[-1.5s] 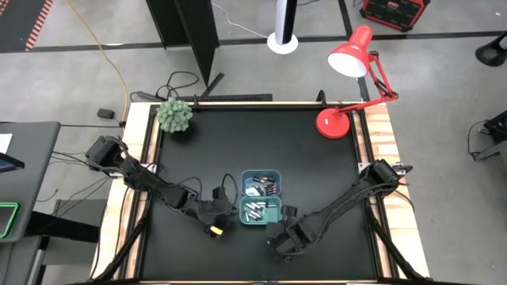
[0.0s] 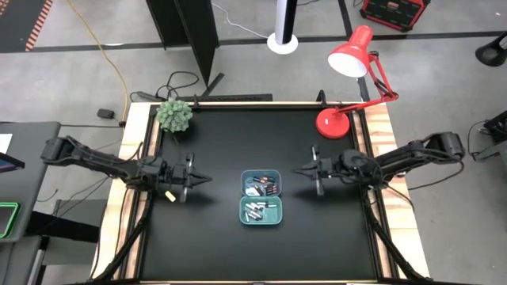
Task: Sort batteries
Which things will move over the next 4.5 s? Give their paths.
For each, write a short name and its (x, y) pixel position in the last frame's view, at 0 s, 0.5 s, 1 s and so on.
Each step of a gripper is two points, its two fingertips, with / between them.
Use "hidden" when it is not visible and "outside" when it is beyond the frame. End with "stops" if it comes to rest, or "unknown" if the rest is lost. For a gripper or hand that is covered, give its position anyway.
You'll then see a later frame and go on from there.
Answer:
left gripper: (212, 178)/(212, 180) (205, 174)/(205, 175) (199, 169)/(199, 171) stops
right gripper: (292, 169)/(292, 172) (302, 168)/(302, 170) (311, 167)/(311, 169) (315, 165)/(315, 168) stops

